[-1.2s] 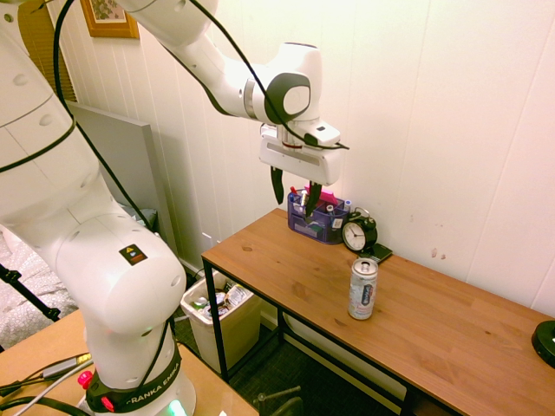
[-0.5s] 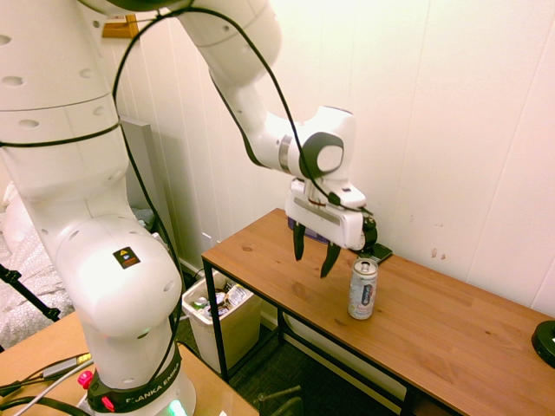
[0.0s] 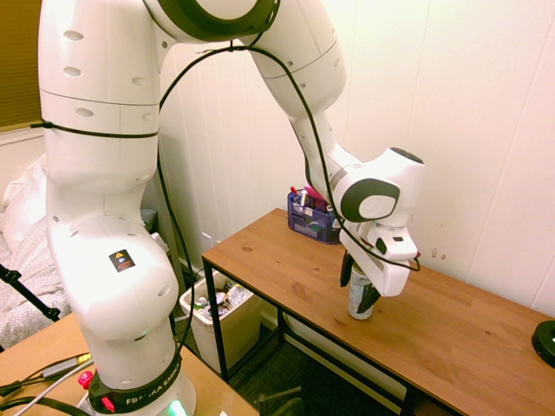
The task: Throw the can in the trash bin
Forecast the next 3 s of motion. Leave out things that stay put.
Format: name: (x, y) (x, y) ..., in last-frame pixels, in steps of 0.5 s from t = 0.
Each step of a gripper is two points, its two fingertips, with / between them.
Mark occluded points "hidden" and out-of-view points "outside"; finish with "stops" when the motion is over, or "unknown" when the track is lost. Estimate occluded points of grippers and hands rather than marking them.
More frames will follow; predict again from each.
silver drink can: (362, 289) (362, 289) (361, 286) (343, 256) (286, 174) (238, 130) (199, 128)
robot gripper: (343, 286)/(359, 313) (351, 279)/(365, 304) (354, 277)/(364, 300) (336, 252)/(344, 271) (281, 176)/(290, 188) (234, 136)/(243, 143) (196, 134)/(205, 140)

